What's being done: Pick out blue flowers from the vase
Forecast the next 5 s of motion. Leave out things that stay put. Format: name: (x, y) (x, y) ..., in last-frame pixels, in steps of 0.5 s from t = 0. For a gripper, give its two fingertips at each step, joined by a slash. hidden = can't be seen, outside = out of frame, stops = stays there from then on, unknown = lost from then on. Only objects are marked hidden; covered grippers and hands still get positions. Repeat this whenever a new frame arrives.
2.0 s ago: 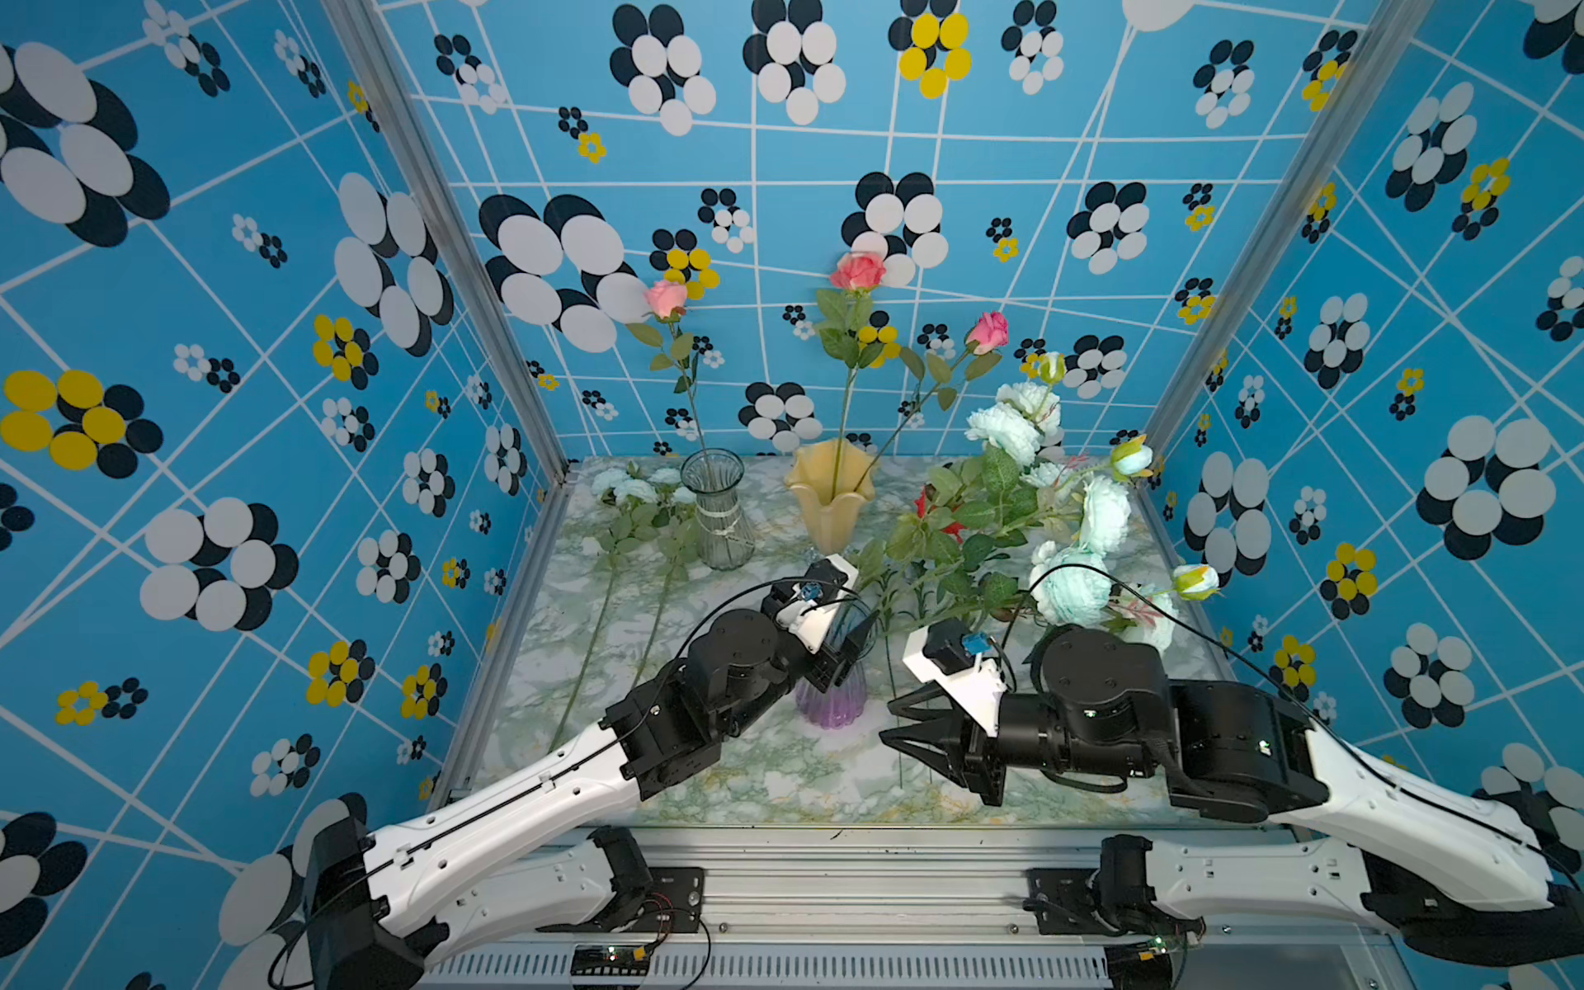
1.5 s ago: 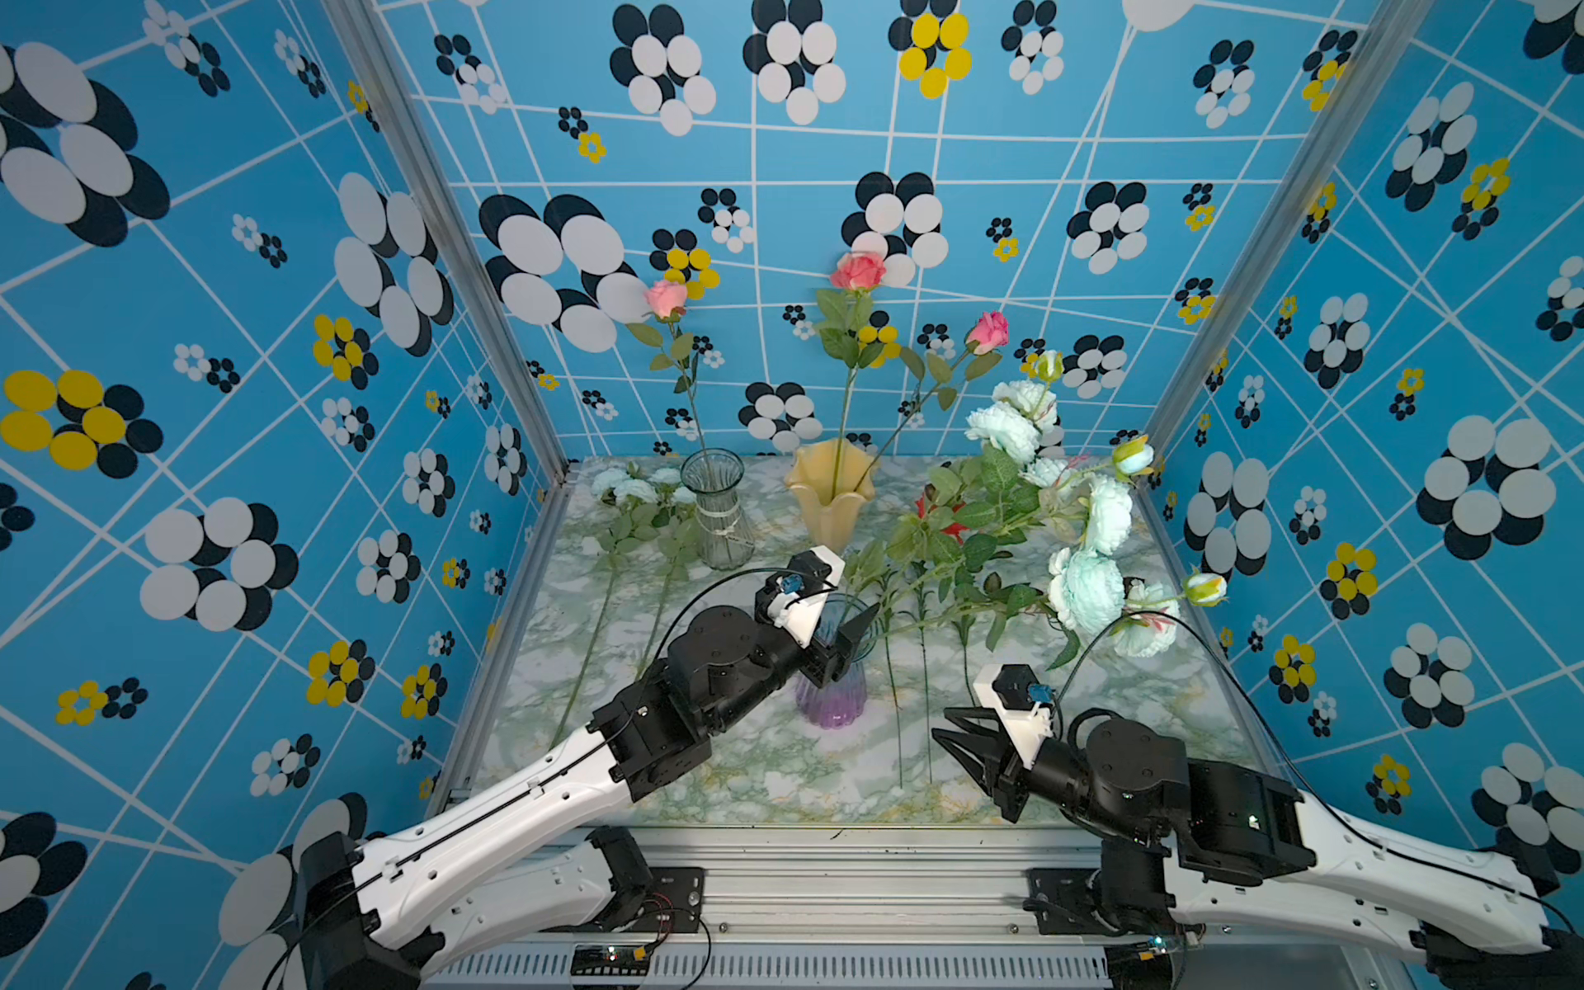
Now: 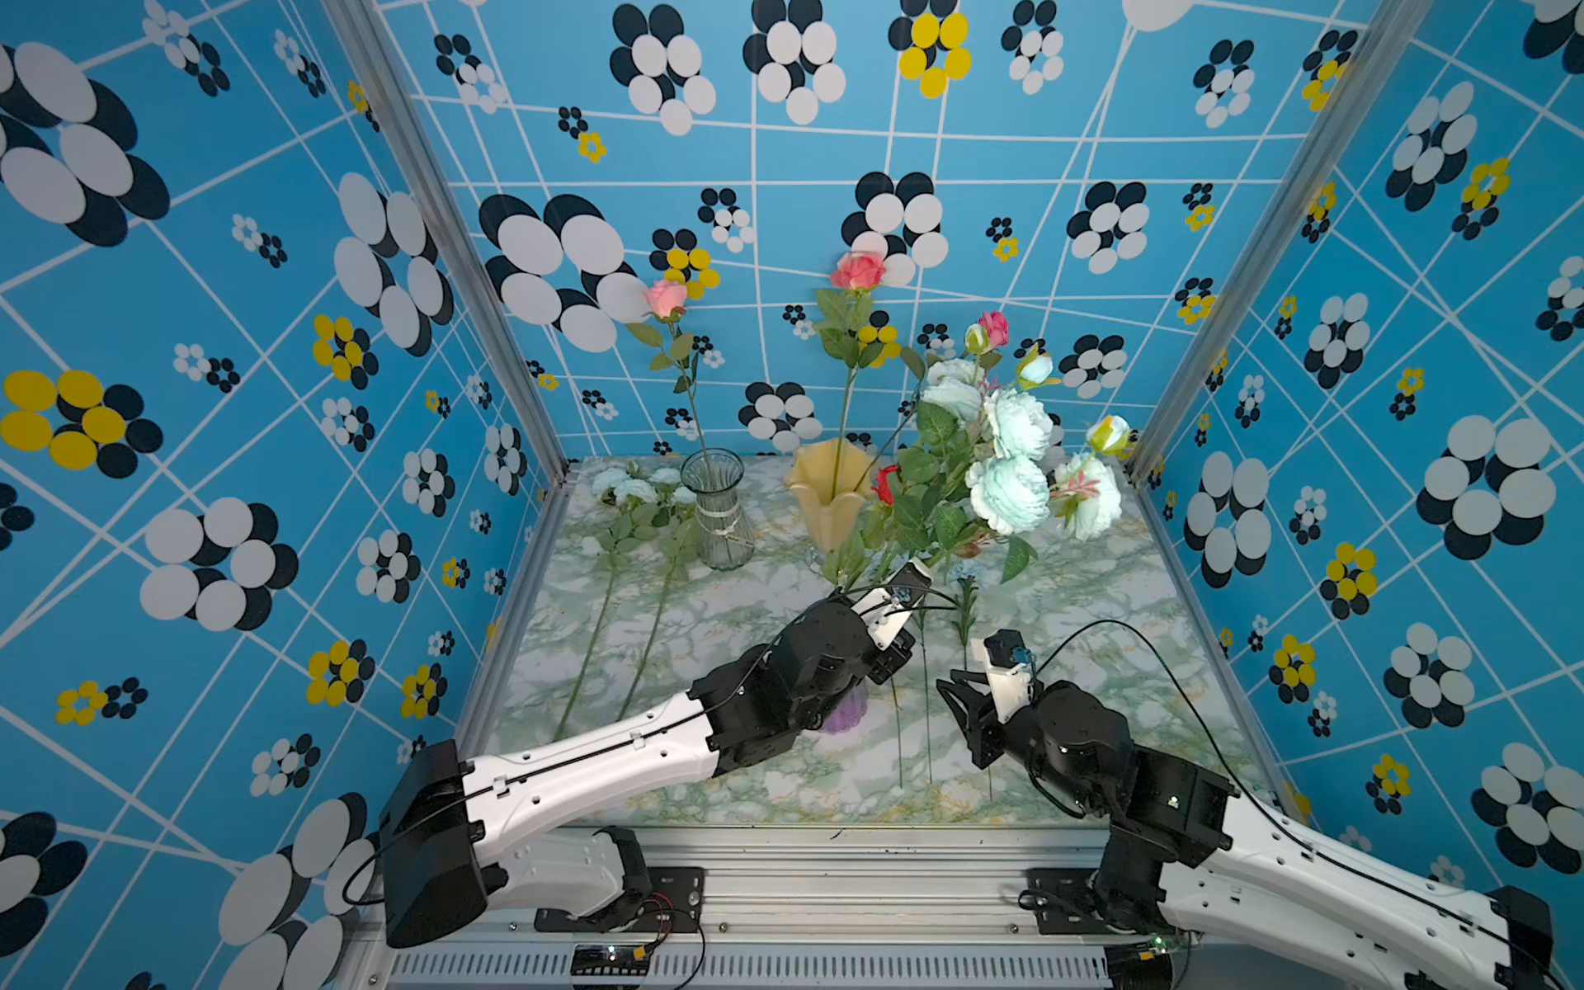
pale blue flower with yellow-green bud: (975, 515) (958, 491) (950, 455) (966, 391) (980, 331) (963, 349) (894, 322) (859, 319) (881, 301) (933, 277) (1146, 345)
robot's left gripper: (901, 587)/(905, 590) (880, 578)/(884, 581) (889, 553)/(893, 556) (901, 504)/(905, 508) (903, 440)/(908, 445) (923, 490)/(927, 493) (905, 470)/(908, 472) (881, 474)/(883, 476) (868, 465)/(869, 467) (848, 460)/(862, 485) (808, 474)/(841, 493)
robot's right gripper: (939, 683)/(952, 674) (935, 683)/(947, 675) (929, 682)/(941, 674) (928, 681)/(941, 674) (927, 682)/(944, 672) (972, 644)/(1017, 622) (923, 589)/(954, 556) (854, 543)/(874, 521) (829, 512)/(830, 510) (914, 485)/(917, 483) (1129, 497)/(1133, 497)

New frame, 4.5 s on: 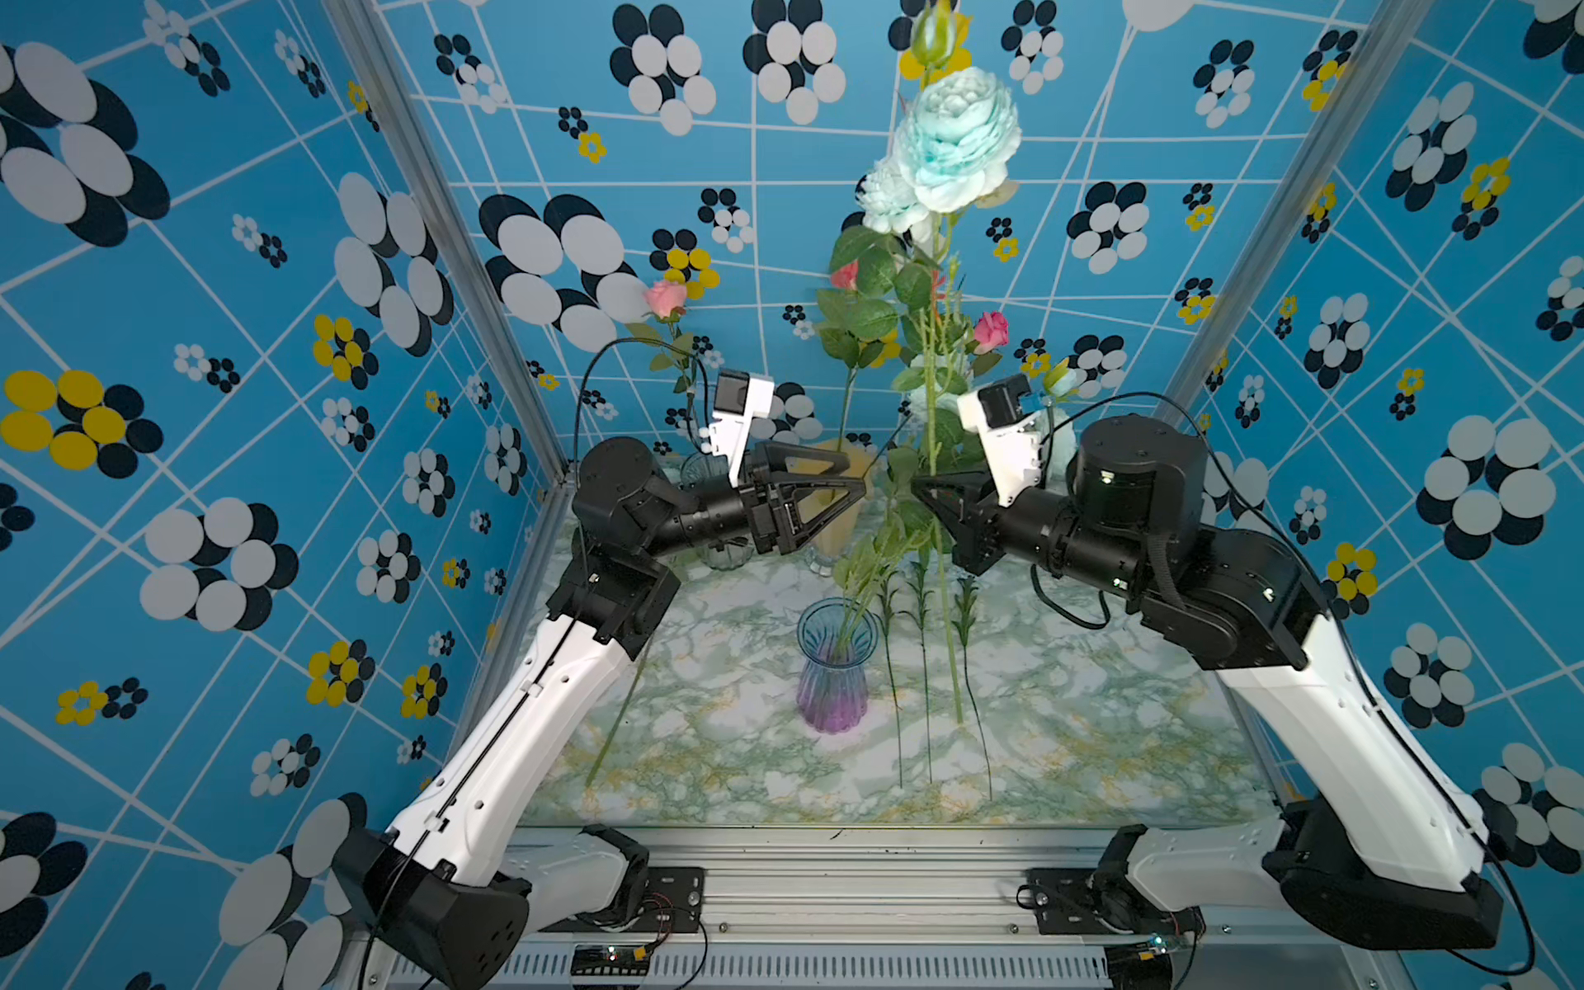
pale blue flower with yellow-green bud: (933, 277) (1146, 345) (1138, 448) (1085, 524) (1049, 546) (1028, 554) stops
robot's left gripper: (848, 460)/(862, 485) (808, 474)/(841, 493) (767, 502)/(809, 514) (695, 502)/(744, 520) (705, 498)/(756, 515) (706, 499)/(757, 516) (712, 502)/(761, 519) (758, 514)/(801, 536) (867, 536)/(893, 562) (900, 544)/(922, 568) (897, 546)/(916, 567)
robot's right gripper: (914, 485)/(917, 483) (1129, 497)/(1133, 497) (1125, 575)/(1128, 576) (1083, 605)/(1086, 605) (1062, 618)/(1065, 618) (1043, 617)/(1046, 617) (1036, 620)/(1067, 617) (1013, 598)/(1048, 602) (994, 599)/(1020, 602) stops

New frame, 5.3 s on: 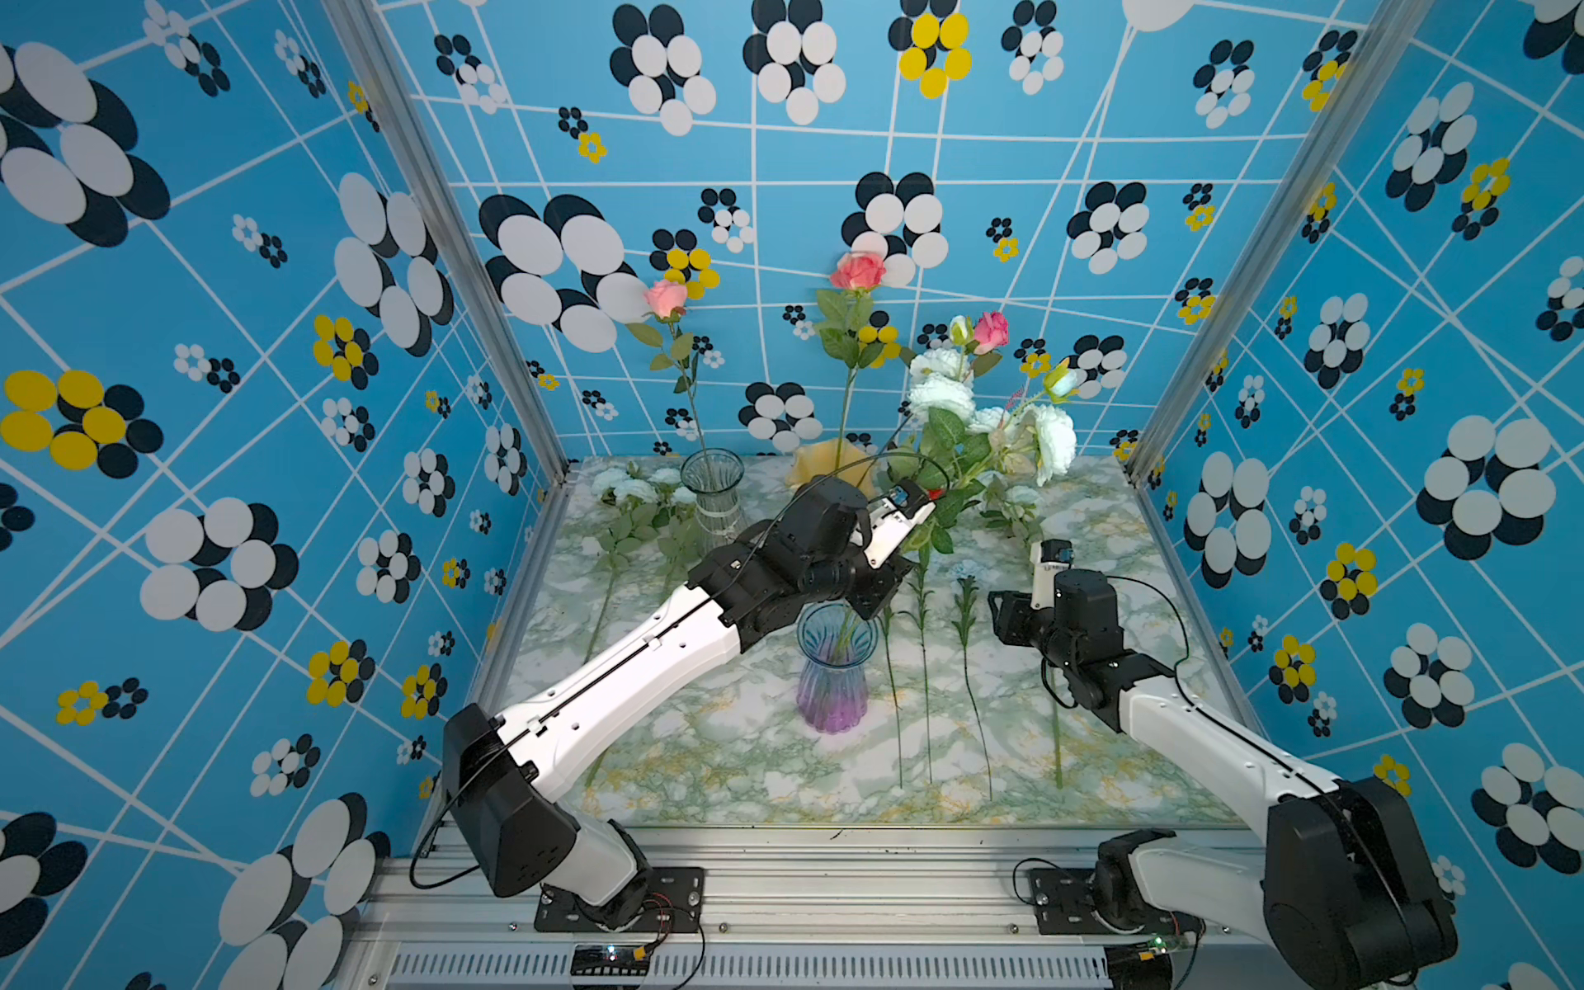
pale blue flower with blue bud: (965, 485) (968, 478) (977, 401) (982, 315) (972, 236) (998, 283) (1030, 351) (1025, 344) (1021, 338) (1034, 337) (1052, 337)
robot's left gripper: (899, 553)/(912, 568) (901, 559)/(905, 563) (910, 529)/(913, 532) (918, 448)/(923, 453) (914, 408)/(919, 412) (974, 469)/(977, 474) (988, 474)/(991, 477) (999, 476)/(1001, 479) (1002, 487)/(1004, 489) (1003, 490)/(1005, 493) (990, 480)/(1006, 510)
robot's right gripper: (990, 596)/(1017, 598) (990, 596)/(1017, 598) (991, 596)/(1017, 598) (988, 597)/(1018, 600) (985, 596)/(1020, 600) (985, 594)/(1023, 599) (1010, 548)/(1039, 541) (991, 544)/(1005, 532) (973, 526)/(985, 513) (971, 517)/(975, 514) (1008, 510)/(1011, 509)

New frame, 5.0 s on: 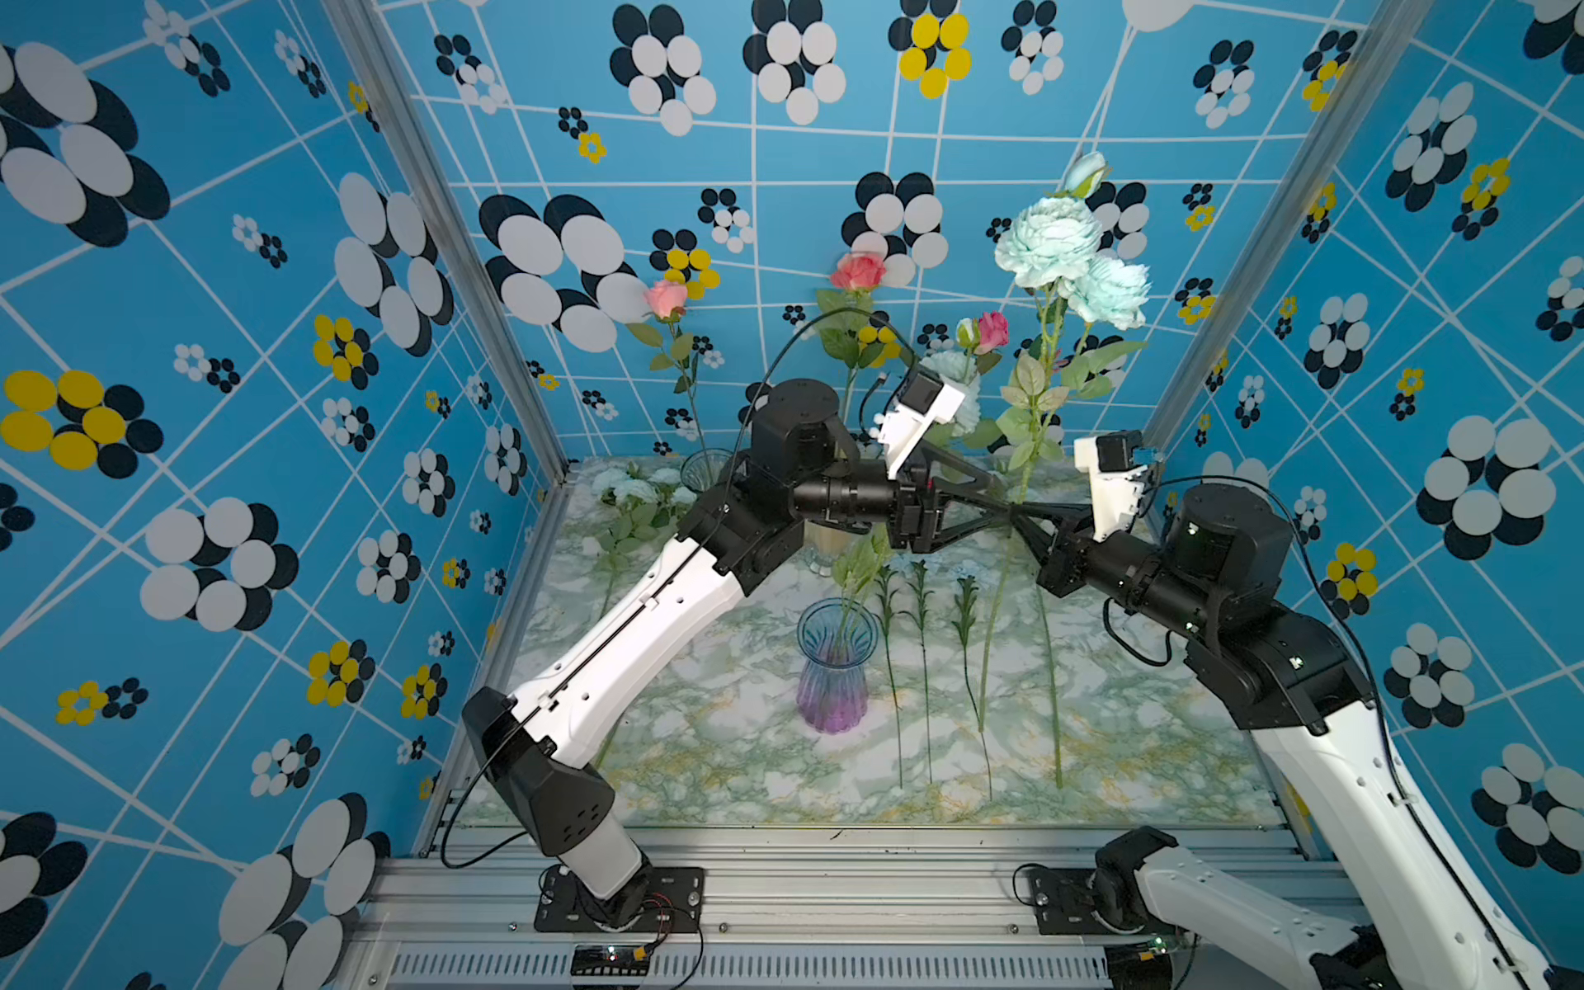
pale blue flower with blue bud: (1052, 337) (1065, 401) (1078, 466) (1082, 502) (1078, 524) stops
robot's left gripper: (990, 480)/(1006, 510) (915, 458)/(943, 506) (773, 450)/(832, 499) (720, 450)/(790, 489) (716, 450)/(786, 488) (722, 467)/(790, 508) (749, 491)/(804, 528) (834, 532)/(870, 561) (882, 521)/(911, 541) (881, 534)/(905, 549) (885, 541)/(901, 551)
robot's right gripper: (1008, 510)/(1011, 509) (1079, 516)/(1082, 516) (1109, 560)/(1112, 560) (1094, 559)/(1096, 559) (1087, 571)/(1090, 571) (1073, 583)/(1098, 580) (1037, 554)/(1076, 560) (981, 586)/(1012, 590) (967, 581)/(1003, 584) stops

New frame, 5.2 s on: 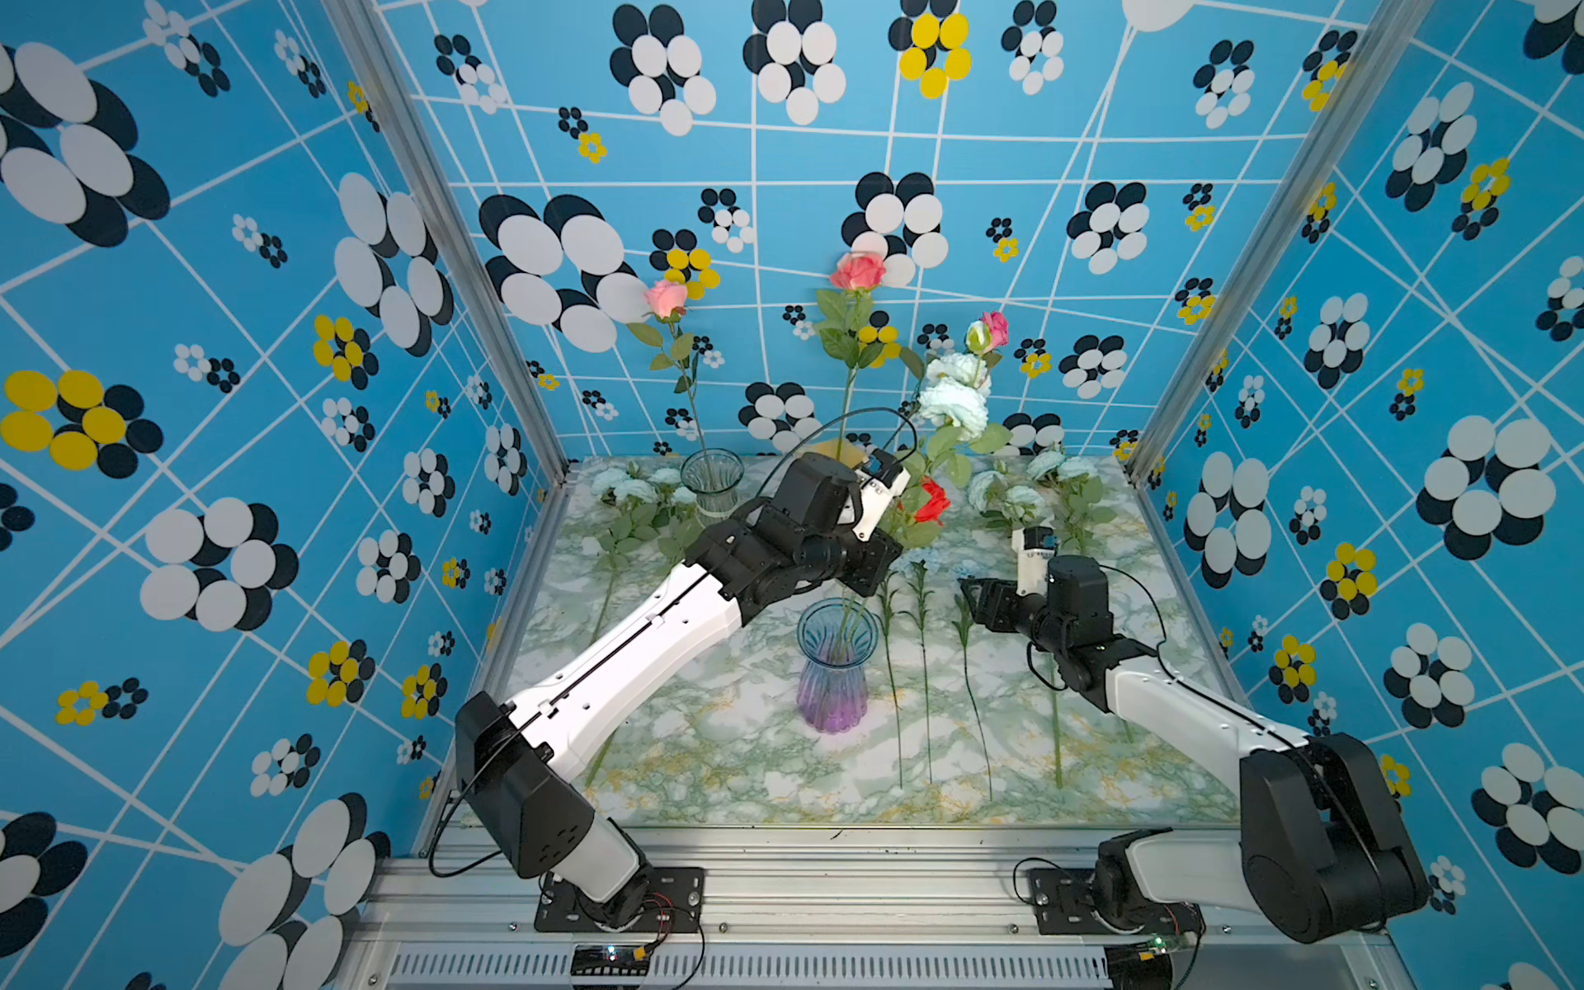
pale blue flower with light green leaves: (938, 453) (938, 444) (938, 418) (939, 364) (948, 255) (948, 178) (1002, 229) (1036, 355) (1032, 384) stops
robot's left gripper: (890, 544)/(901, 551) (896, 546)/(900, 548) (892, 524)/(896, 527) (895, 496)/(899, 499) (913, 438)/(917, 443) (928, 396)/(932, 400) (987, 425)/(990, 429) (990, 511)/(993, 514) stops
robot's right gripper: (963, 584)/(995, 586) (961, 582)/(993, 584) (960, 584)/(991, 586) (959, 582)/(991, 584) (958, 582)/(991, 584) (957, 581)/(991, 583) (958, 580)/(991, 583) (974, 572)/(1010, 574) (1014, 558)/(1050, 550) (987, 555)/(1001, 549) (980, 549)/(990, 544)

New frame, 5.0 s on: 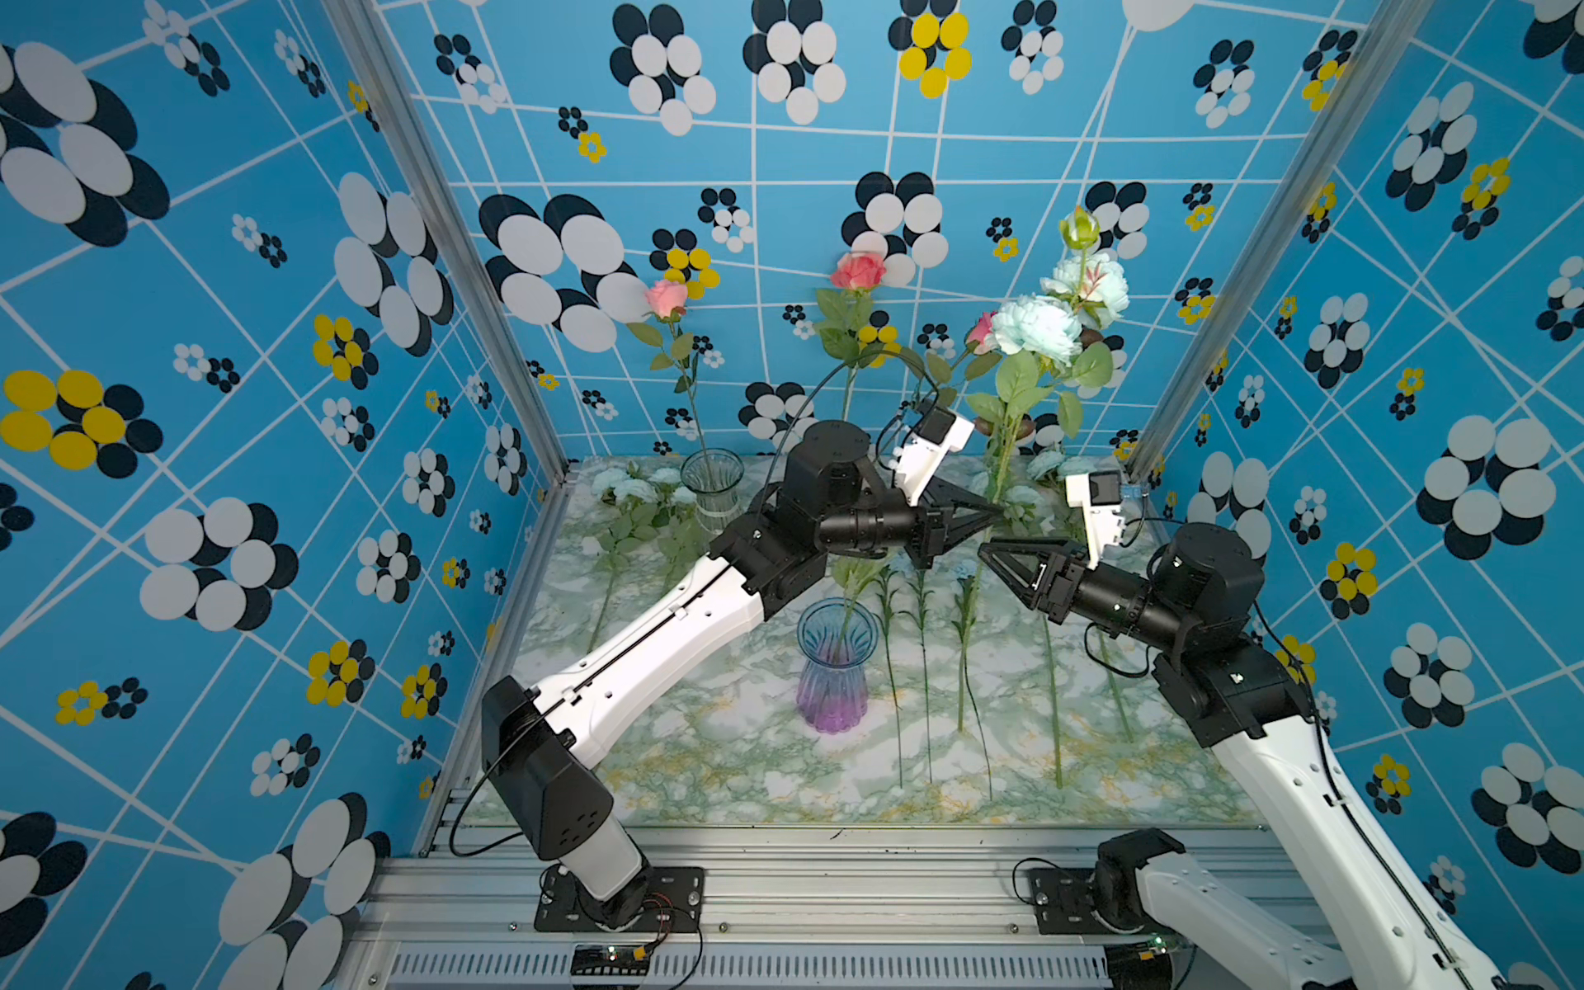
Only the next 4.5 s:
pale blue flower with light green leaves: (1035, 381) (1051, 379) (1067, 376) (1099, 391) (1126, 428) (1108, 449) (1095, 470) (1116, 488) (1115, 501) (1121, 515)
robot's left gripper: (1000, 510)/(1002, 513) (1001, 510)/(1004, 512) (981, 497)/(1003, 519) (882, 470)/(923, 508) (748, 480)/(792, 492) stops
robot's right gripper: (980, 549)/(989, 544) (965, 552)/(968, 550) (996, 545)/(999, 544) (1066, 540)/(1070, 539) (1120, 549)/(1124, 549) (1122, 538)/(1126, 538) (1102, 559)/(1105, 558) (1127, 563)/(1130, 563) (1120, 574)/(1123, 574) (1110, 566)/(1141, 562)

